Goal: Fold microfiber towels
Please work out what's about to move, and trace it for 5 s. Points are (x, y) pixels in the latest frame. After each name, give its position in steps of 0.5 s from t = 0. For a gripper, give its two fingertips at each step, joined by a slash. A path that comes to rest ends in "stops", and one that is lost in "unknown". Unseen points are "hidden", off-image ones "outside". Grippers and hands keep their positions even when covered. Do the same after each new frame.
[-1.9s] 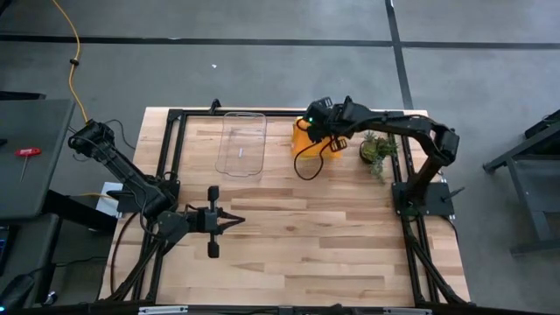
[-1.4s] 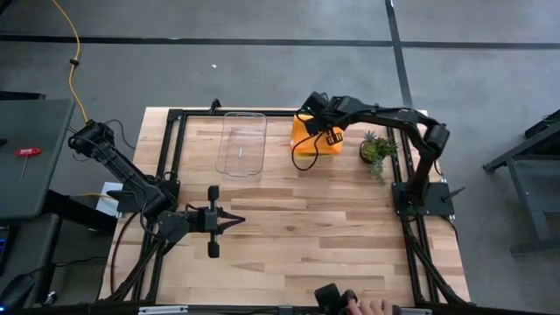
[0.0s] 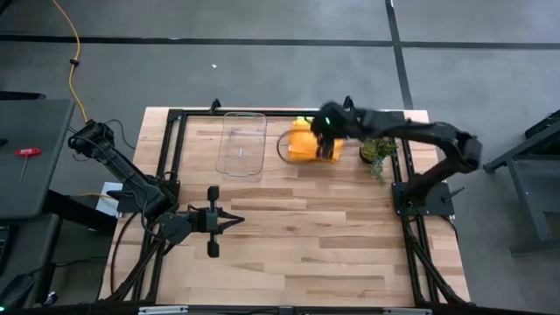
robot's left gripper: (245, 220)/(245, 220) (246, 219)/(246, 219) (247, 216)/(247, 216) (230, 185)/(230, 185) (224, 181)/(224, 181) (222, 190)/(222, 190) (223, 181)/(223, 181) stops
robot's right gripper: (316, 135)/(318, 126) (304, 198)/(304, 189) (303, 214)/(303, 204) (301, 209)/(302, 202) (303, 194)/(303, 194) (331, 184)/(331, 184) (352, 178)/(352, 178) (353, 188)/(353, 188) (351, 183)/(351, 183) stops

